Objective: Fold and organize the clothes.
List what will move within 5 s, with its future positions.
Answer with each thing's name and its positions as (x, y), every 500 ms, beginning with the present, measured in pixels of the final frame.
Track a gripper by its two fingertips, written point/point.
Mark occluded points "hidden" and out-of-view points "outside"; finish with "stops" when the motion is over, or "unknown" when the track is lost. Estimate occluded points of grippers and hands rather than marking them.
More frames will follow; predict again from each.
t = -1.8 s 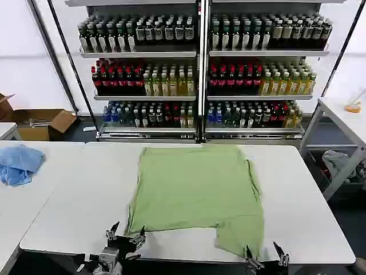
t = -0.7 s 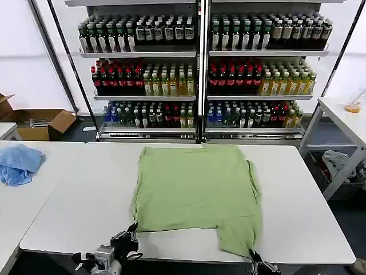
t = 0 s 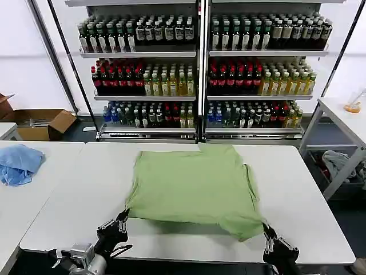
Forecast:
light green shirt with red print: (196, 188) (195, 184) (194, 181) (194, 181) (194, 181) (194, 181) (197, 183) (193, 188) (190, 190) (188, 192) (186, 195)
robot's left gripper: (129, 207)/(130, 207) (133, 197)/(133, 198) (128, 191)/(147, 194) (127, 192)/(147, 195) (134, 198)/(135, 198) (135, 200)/(136, 200) (135, 205)/(136, 205) (130, 213)/(131, 213) (121, 213)/(121, 213) (120, 213)/(120, 213) (118, 214)/(119, 215)
robot's right gripper: (262, 208)/(262, 208) (253, 187)/(253, 187) (234, 186)/(254, 182) (235, 191)/(255, 187) (250, 204)/(250, 204) (250, 208)/(250, 208) (251, 214)/(251, 214) (249, 224)/(270, 221) (249, 207)/(255, 206) (243, 209)/(243, 209) (248, 220)/(248, 220)

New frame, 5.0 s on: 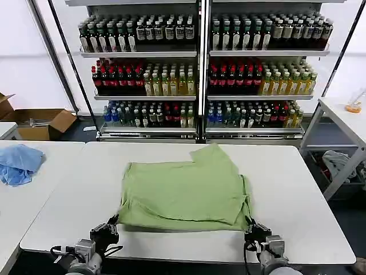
light green shirt with red print: (186, 195) (187, 202) (188, 204) (188, 204) (188, 204) (188, 204) (188, 204) (185, 203) (182, 201) (181, 204) (180, 207)
robot's left gripper: (118, 214)/(119, 215) (106, 216)/(128, 220) (103, 202)/(126, 206) (112, 181)/(133, 184) (120, 173)/(138, 175) (125, 170)/(142, 172) (133, 168)/(136, 168) (135, 171)/(136, 171) (134, 171)/(135, 171) (130, 167)/(130, 167) (124, 170)/(125, 170)
robot's right gripper: (248, 220)/(248, 220) (242, 223)/(265, 220) (245, 197)/(267, 195) (230, 172)/(249, 171) (228, 165)/(246, 163) (220, 156)/(236, 154) (215, 157)/(227, 156) (218, 161)/(218, 161) (218, 161)/(218, 161) (220, 155)/(220, 155) (227, 161)/(227, 161)

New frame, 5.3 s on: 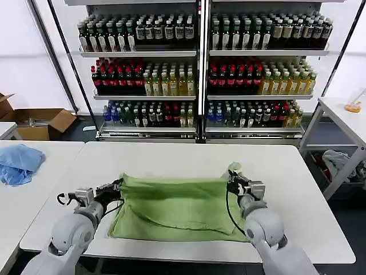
light green shirt with red print: (180, 209) (181, 214) (181, 215) (181, 215) (181, 215) (181, 214) (181, 214) (158, 210) (157, 209) (163, 209) (167, 209)
robot's left gripper: (123, 179)/(124, 179) (113, 193)/(132, 195) (105, 194)/(125, 197) (100, 193)/(121, 194) (112, 200)/(133, 200) (126, 204)/(127, 204) (126, 207)/(126, 207) (98, 195)/(99, 195) (93, 177)/(94, 177) (150, 181)/(151, 180) (175, 187)/(191, 183)
robot's right gripper: (231, 174)/(231, 174) (225, 192)/(245, 191) (227, 193)/(248, 192) (233, 192)/(255, 190) (236, 192)/(258, 189) (236, 189)/(258, 187) (237, 188)/(259, 186) (240, 184)/(262, 182) stops

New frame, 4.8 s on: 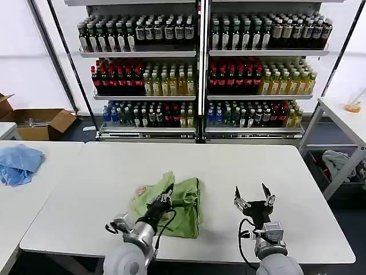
light green shirt with red print: (166, 209) (168, 210) (168, 210) (168, 210) (168, 210) (168, 210) (151, 201) (86, 176) (113, 184) (148, 184) (164, 186)
robot's left gripper: (169, 185)/(179, 182) (182, 186)/(199, 184) (149, 187)/(167, 186) (129, 198)/(147, 195) (145, 200)/(146, 200) (146, 199)/(147, 198) (134, 187)/(134, 186) (81, 150)/(81, 150) (131, 168)/(132, 168) (170, 171)/(188, 177) (185, 169)/(204, 173)
robot's right gripper: (237, 184)/(259, 182) (238, 183)/(260, 181) (236, 182)/(257, 180) (238, 182)/(260, 180) (239, 181)/(262, 179) (241, 181)/(263, 179) (243, 179)/(265, 177) (245, 174)/(267, 172) (248, 175)/(271, 173) (252, 175)/(275, 174) (244, 173)/(266, 171)

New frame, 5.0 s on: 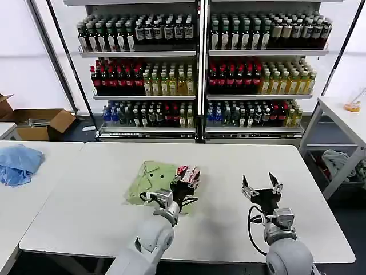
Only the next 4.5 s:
light green shirt with red print: (164, 186) (164, 186) (164, 186) (165, 186) (174, 183) (183, 180) (190, 176) (196, 172) stops
robot's left gripper: (185, 169)/(204, 173) (144, 170)/(163, 169) (114, 178)/(134, 174) (107, 181)/(127, 177) (106, 182)/(126, 178) (108, 182)/(127, 179) (112, 182)/(132, 179) (116, 183)/(136, 182) (115, 182)/(135, 181) (112, 184)/(133, 183)
robot's right gripper: (244, 173)/(266, 171) (209, 172)/(228, 173) (187, 174)/(202, 177) (194, 177)/(194, 177) (201, 172)/(201, 172) (211, 156)/(211, 156) (215, 155)/(231, 152) (224, 152)/(242, 149) (234, 173)/(254, 171) (235, 183)/(256, 180)

